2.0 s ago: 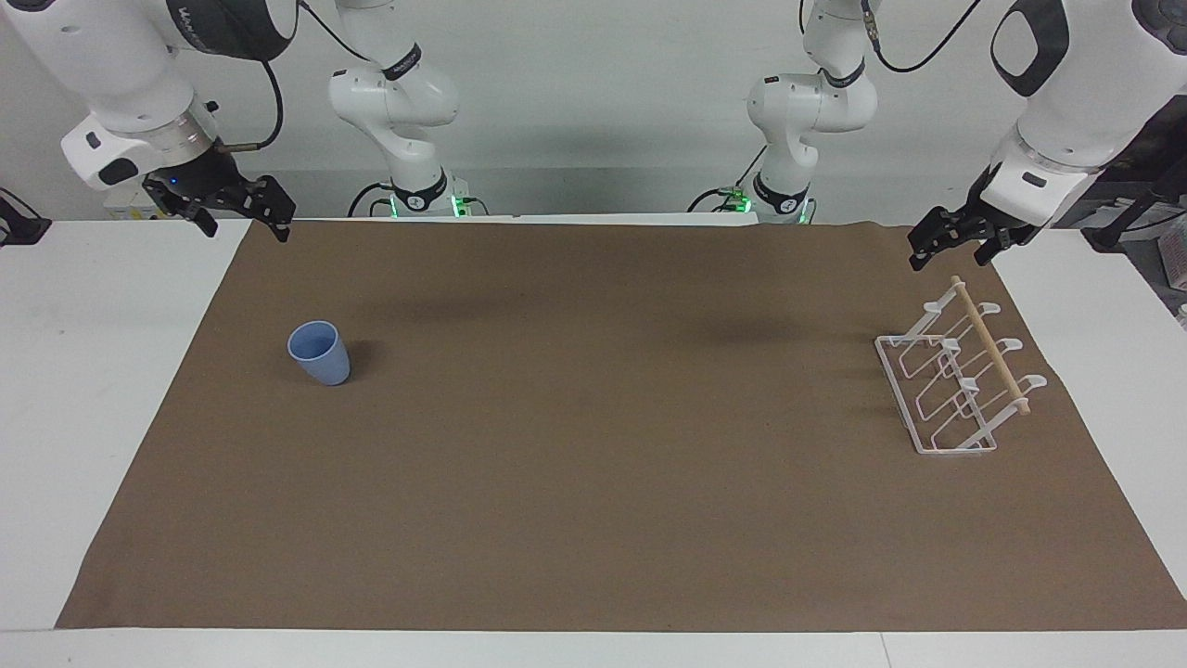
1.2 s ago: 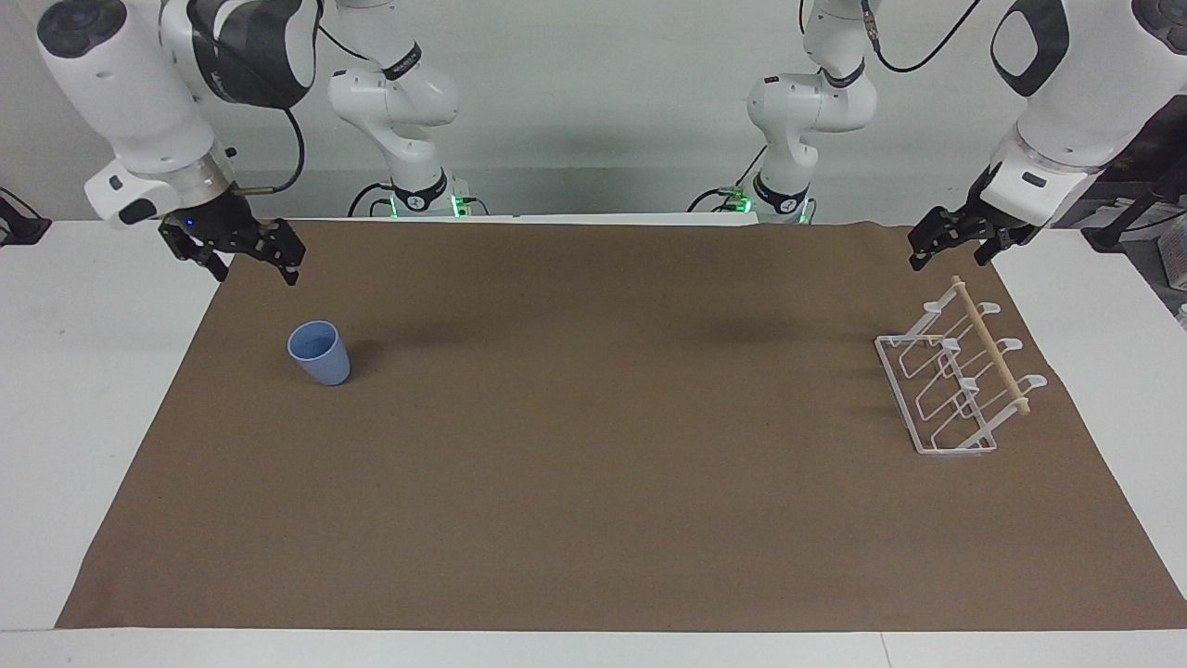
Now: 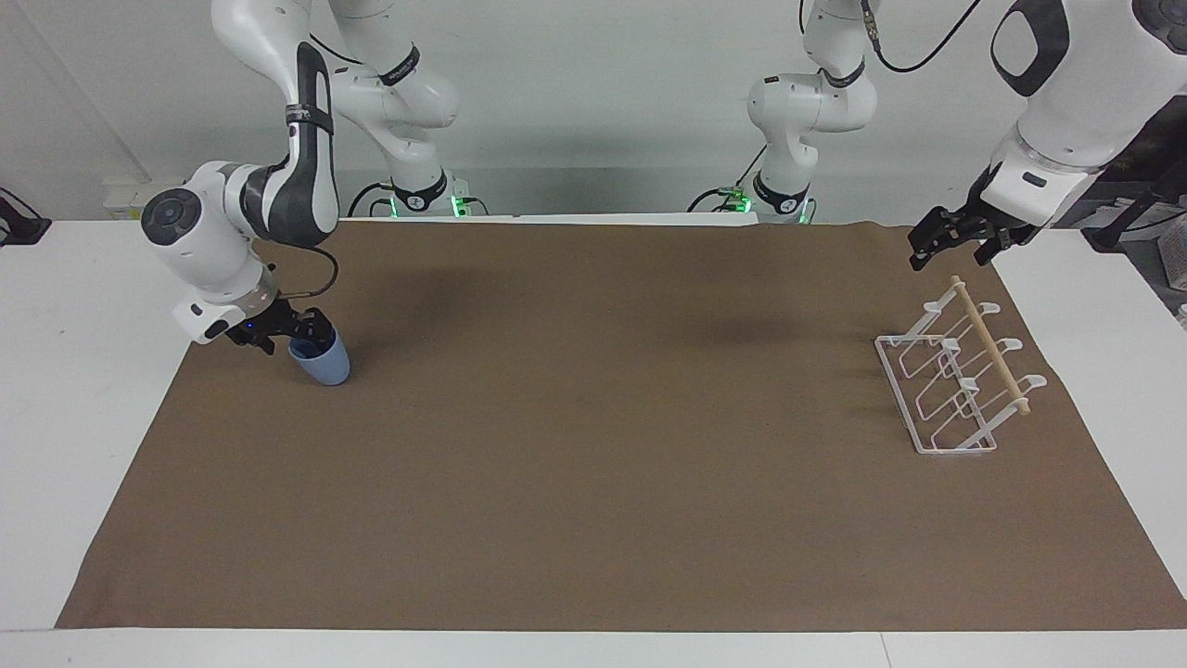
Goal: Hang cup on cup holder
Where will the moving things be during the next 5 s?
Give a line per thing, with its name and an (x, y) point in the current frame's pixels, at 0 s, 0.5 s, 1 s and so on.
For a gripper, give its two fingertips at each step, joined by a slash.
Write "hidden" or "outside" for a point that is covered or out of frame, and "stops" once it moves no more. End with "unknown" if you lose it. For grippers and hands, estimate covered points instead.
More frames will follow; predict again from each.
blue cup: (319, 351) (321, 353) (337, 331) (463, 307) (578, 293) (655, 289) stops
robot's left gripper: (918, 264)/(979, 258) (918, 264)/(979, 258) (924, 265)/(983, 258) (895, 283)/(931, 260) (826, 300)/(835, 263) (738, 295)/(738, 252) (712, 308)/(703, 265) (695, 328)/(684, 284) (676, 328)/(666, 286) stops
robot's right gripper: (274, 350)/(323, 347) (300, 357)/(307, 356) (311, 340)/(313, 339) (437, 320)/(440, 319) (584, 296)/(585, 295) (643, 292)/(644, 292) (654, 290)/(655, 290) (651, 294)/(652, 294) (649, 295)/(650, 295) (648, 296)/(649, 296) (639, 300)/(651, 298)

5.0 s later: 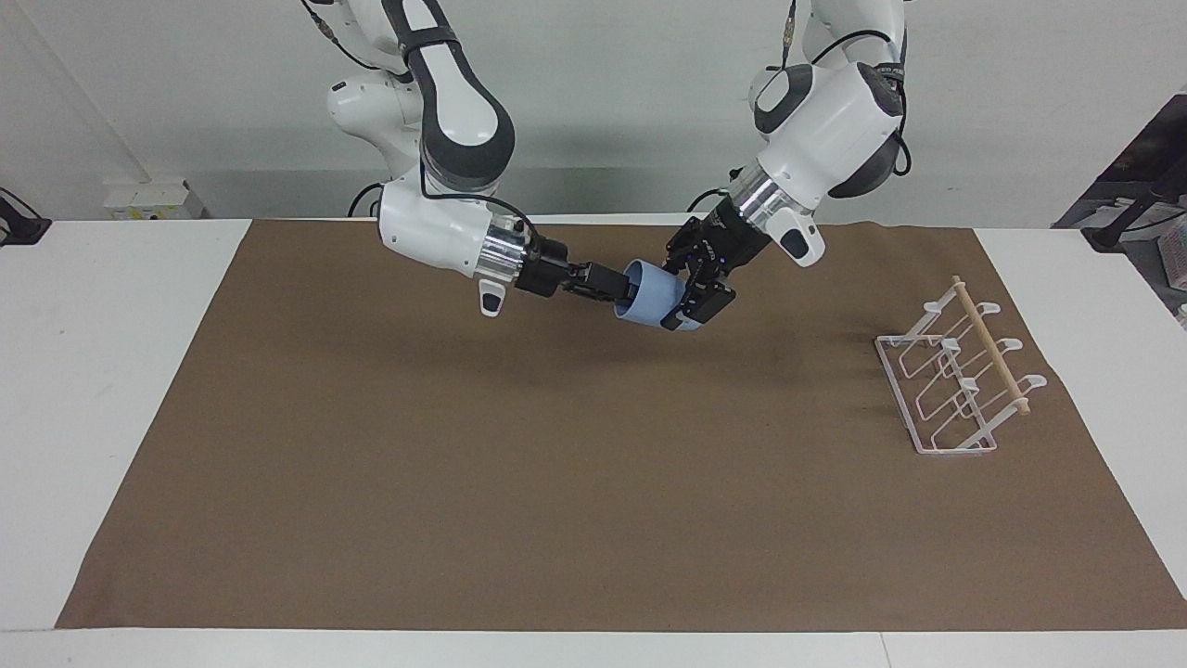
blue cup: (658, 295) (731, 315) (877, 338) (1022, 358) (1012, 365) (1005, 371) (996, 379) (981, 386) (946, 399) stops
robot's left gripper: (668, 324)/(658, 287) (738, 340)/(729, 303) (900, 362)/(892, 322) (1022, 386)/(1014, 340) (1007, 390)/(1004, 344) (1003, 397)/(1000, 352) (994, 403)/(992, 361) (984, 408)/(983, 364) (1017, 399)/(1013, 344) (1038, 366)/(1043, 304) (979, 301)/(1012, 250)
robot's right gripper: (639, 300)/(651, 298) (501, 333)/(529, 323) (328, 334)/(379, 336) (241, 230)/(304, 240) (244, 238)/(307, 247) (236, 236)/(299, 245) stops

